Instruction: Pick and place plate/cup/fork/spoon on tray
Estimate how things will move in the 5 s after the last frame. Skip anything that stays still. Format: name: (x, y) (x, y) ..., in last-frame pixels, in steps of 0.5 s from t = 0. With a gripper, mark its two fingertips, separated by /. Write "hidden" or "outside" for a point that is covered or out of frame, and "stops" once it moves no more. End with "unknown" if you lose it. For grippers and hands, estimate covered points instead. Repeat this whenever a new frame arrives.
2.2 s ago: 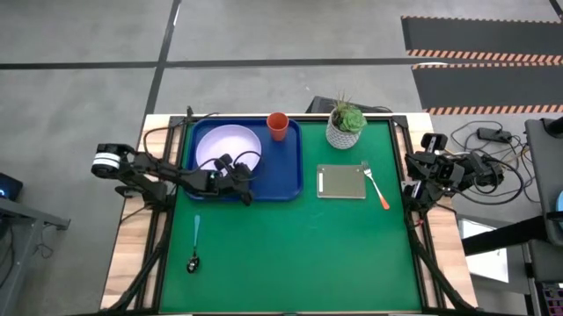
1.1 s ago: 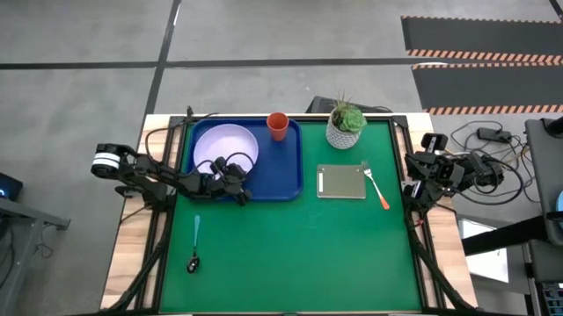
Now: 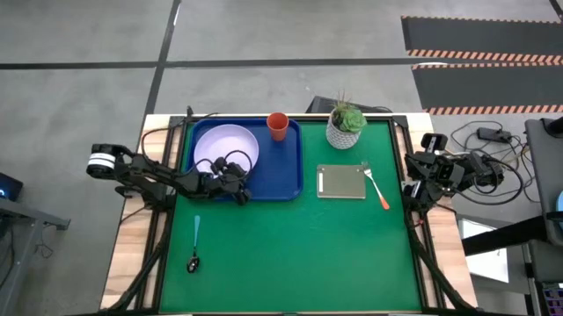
spoon with blue handle: (194, 245) (194, 245) (194, 245) (194, 245) (194, 245) (194, 245) (194, 245) (194, 245) (194, 245) (195, 243) (204, 251)
robot's left gripper: (249, 173)/(252, 175) (250, 167)/(252, 169) (252, 166)/(254, 169) (273, 194)/(275, 198) (283, 223)/(284, 227) (226, 246)/(227, 247) (202, 250)/(203, 251) (194, 244)/(201, 247) (195, 244)/(200, 246) (197, 245)/(198, 246) (207, 253)/(207, 253)

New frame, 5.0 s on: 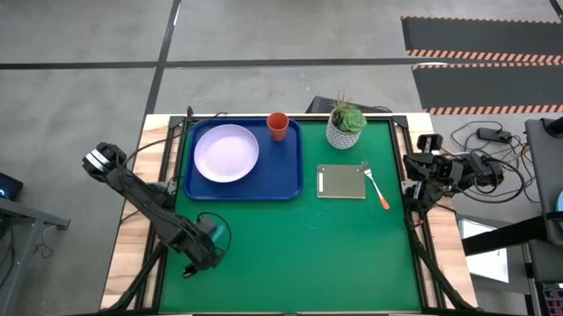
spoon with blue handle: (204, 251) (236, 251) (256, 253) (259, 262) hidden hidden (289, 179) (284, 174) (276, 167) (270, 164) (267, 167)
robot's left gripper: (207, 253)/(207, 253) (239, 252)/(239, 252) (260, 256)/(260, 256) (259, 263)/(259, 263) (248, 252)/(248, 252) (256, 246)/(256, 246) (282, 208)/(282, 208) (282, 170)/(282, 170) (278, 165)/(278, 165) (274, 164)/(274, 164) (268, 169)/(268, 169)
robot's right gripper: (405, 157)/(405, 157) (407, 159)/(407, 159) (414, 173)/(414, 173) (413, 173)/(413, 173) (412, 173)/(412, 173) (412, 173)/(412, 173) (412, 173)/(412, 173) (412, 173)/(412, 173) stops

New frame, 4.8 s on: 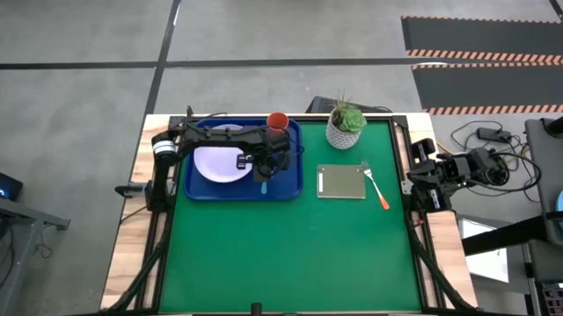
robot's left gripper: (268, 169)/(268, 169) (270, 167)/(270, 167) (271, 168)/(271, 168) (273, 168)/(272, 168) (275, 167)/(274, 167) (281, 165)/(280, 166) (286, 168)/(287, 168) (278, 169)/(278, 169) (279, 176)/(279, 176) stops

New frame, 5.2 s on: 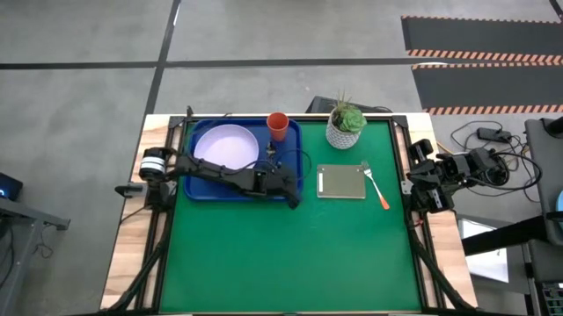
robot's left gripper: (293, 181)/(293, 181) (290, 184)/(290, 184) (283, 184)/(283, 184) (279, 185)/(279, 185) (279, 185)/(279, 185) (283, 180)/(283, 180) (282, 180)/(282, 180) (284, 180)/(284, 180) stops
robot's right gripper: (408, 175)/(408, 175) (408, 175)/(408, 175) (408, 175)/(408, 175) (408, 175)/(408, 175) (408, 175)/(408, 175) (408, 175)/(408, 175) (408, 175)/(408, 175) (408, 175)/(408, 175) (385, 165)/(385, 165) (367, 171)/(367, 171) (372, 176)/(372, 176)

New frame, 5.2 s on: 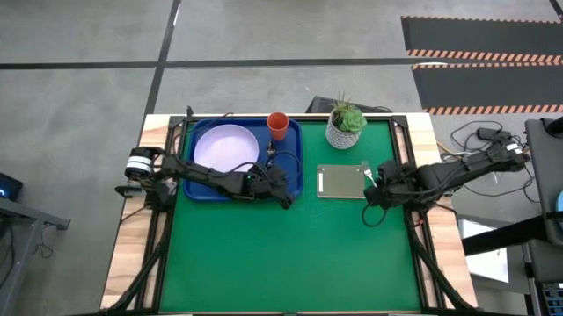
fork with orange handle: (376, 185) (376, 185) (376, 185) (376, 185) (376, 185) (377, 185) (374, 180) (346, 177) (313, 175) (289, 172) (283, 170)
robot's left gripper: (287, 179)/(287, 179) (287, 178)/(287, 178) (287, 175)/(287, 175) (286, 172)/(286, 172) (283, 168)/(283, 168) (282, 168)/(282, 168) (274, 170)/(274, 170) (255, 164)/(255, 164) (239, 158)/(239, 158) (232, 155)/(232, 155) (220, 152)/(220, 152)
robot's right gripper: (372, 181)/(372, 181) (373, 190)/(373, 190) (367, 183)/(367, 183) (366, 181)/(372, 177) (363, 182)/(368, 180) (366, 182)/(366, 182) (367, 173)/(367, 173) (350, 172)/(350, 172) (309, 170)/(310, 170) (284, 160)/(285, 160) (277, 164)/(277, 164)

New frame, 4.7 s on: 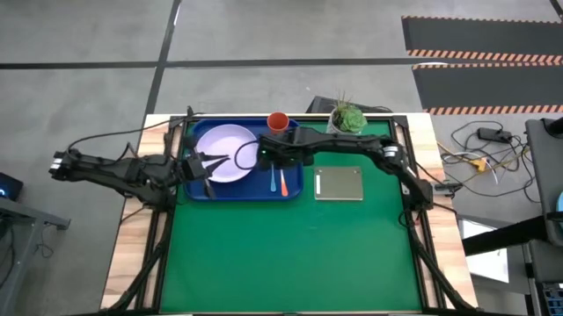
robot's left gripper: (226, 154)/(226, 154) (218, 151)/(218, 151) (218, 151)/(218, 151) (218, 151)/(218, 151) (218, 151)/(218, 151) (218, 151)/(218, 151) (220, 152)/(220, 152) (221, 152)/(221, 152) (225, 154)/(225, 154) (227, 155)/(227, 155) (231, 167)/(231, 167)
robot's right gripper: (277, 160)/(278, 160) (278, 162)/(278, 162) (283, 161)/(283, 161) (277, 161)/(277, 161) (281, 164)/(281, 164) (280, 162)/(282, 162) (275, 159)/(280, 158) (271, 176)/(274, 174) (270, 199)/(270, 197) (286, 196)/(286, 195) (319, 177)/(319, 176)

